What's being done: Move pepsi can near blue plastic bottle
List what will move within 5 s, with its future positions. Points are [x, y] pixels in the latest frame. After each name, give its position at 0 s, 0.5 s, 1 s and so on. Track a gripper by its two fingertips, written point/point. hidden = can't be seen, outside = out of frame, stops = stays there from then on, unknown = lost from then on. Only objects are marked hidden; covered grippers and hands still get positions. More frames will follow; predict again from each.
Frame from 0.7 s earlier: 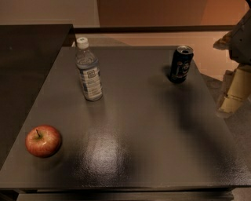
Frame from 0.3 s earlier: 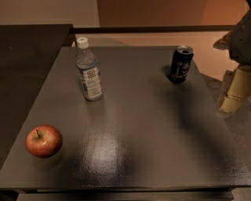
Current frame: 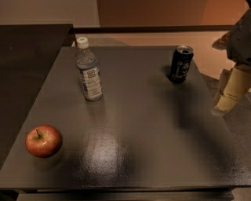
dark blue pepsi can: [181, 64] [181, 64] [181, 64] [181, 64] [181, 64] [181, 64] [181, 64] [180, 64] [176, 64] [160, 62] [131, 67]
robot gripper: [217, 113]/[213, 46] [197, 98]/[206, 42] [185, 85]/[203, 39] [178, 74]/[202, 37] [176, 70]/[200, 37] [175, 72]/[197, 41] [176, 70]/[189, 48] [177, 67]/[181, 54] [173, 65]/[176, 54] [158, 64]/[162, 53] [130, 67]/[134, 56]

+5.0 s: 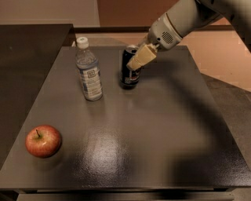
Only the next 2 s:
dark blue pepsi can: [131, 67] [120, 74] [116, 77] stops
robot gripper: [130, 67]/[134, 56] [119, 75]/[123, 64] [114, 79]/[117, 67] [113, 81]/[116, 68] [113, 83]/[116, 69]

